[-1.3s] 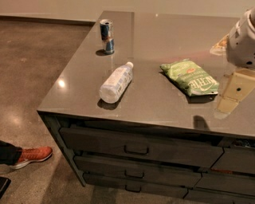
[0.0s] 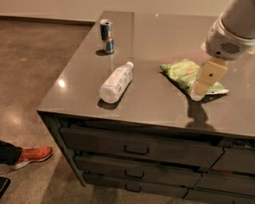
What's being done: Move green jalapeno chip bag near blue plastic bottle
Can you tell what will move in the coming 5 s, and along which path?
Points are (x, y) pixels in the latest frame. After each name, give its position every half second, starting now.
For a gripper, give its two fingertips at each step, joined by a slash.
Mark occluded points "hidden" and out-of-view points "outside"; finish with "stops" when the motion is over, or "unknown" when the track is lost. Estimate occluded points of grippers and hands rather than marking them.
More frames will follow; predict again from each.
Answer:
green jalapeno chip bag: (192, 79) (192, 79) (192, 79) (192, 78) (192, 76) (188, 69) (183, 69) (172, 76) (163, 82) (160, 86) (158, 90)
robot gripper: (195, 98)/(202, 48) (185, 91)/(199, 51) (180, 86)/(197, 54) (184, 83)/(198, 60) (188, 81)/(198, 66) (189, 75)/(193, 69) (186, 75)/(188, 71) (177, 79)/(179, 76) (169, 84)/(171, 80) (166, 88)/(169, 84) (164, 91)/(168, 86)

